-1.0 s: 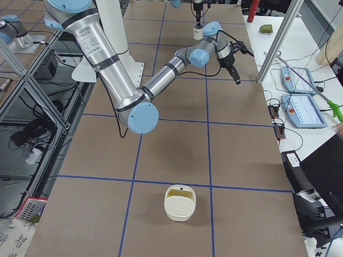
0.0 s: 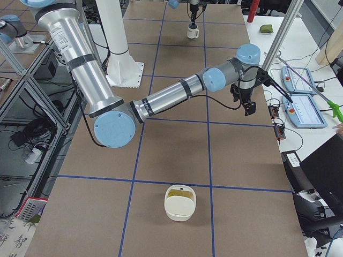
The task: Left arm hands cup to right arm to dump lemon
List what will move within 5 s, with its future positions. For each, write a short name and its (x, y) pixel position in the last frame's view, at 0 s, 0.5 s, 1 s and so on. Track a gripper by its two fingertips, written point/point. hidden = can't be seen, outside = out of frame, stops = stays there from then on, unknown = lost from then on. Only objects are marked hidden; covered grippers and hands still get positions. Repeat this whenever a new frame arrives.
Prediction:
green-handled reacher stick: (314, 90) (314, 90) (314, 90) (314, 90) (314, 90) (314, 90) (314, 90) (314, 90) (316, 87) (317, 84) (318, 83)
robot's left gripper: (193, 27)/(193, 27) (194, 23)/(193, 27) (198, 7)/(196, 12) outside/(191, 1) outside/(190, 1) outside/(191, 1) outside/(190, 2) stops
robot's right gripper: (235, 105)/(245, 118) (227, 123)/(236, 137) (218, 138)/(225, 153) (211, 146)/(215, 162) (210, 150)/(214, 167) (204, 153)/(207, 170) (202, 155)/(204, 173) (200, 156)/(203, 174) stops

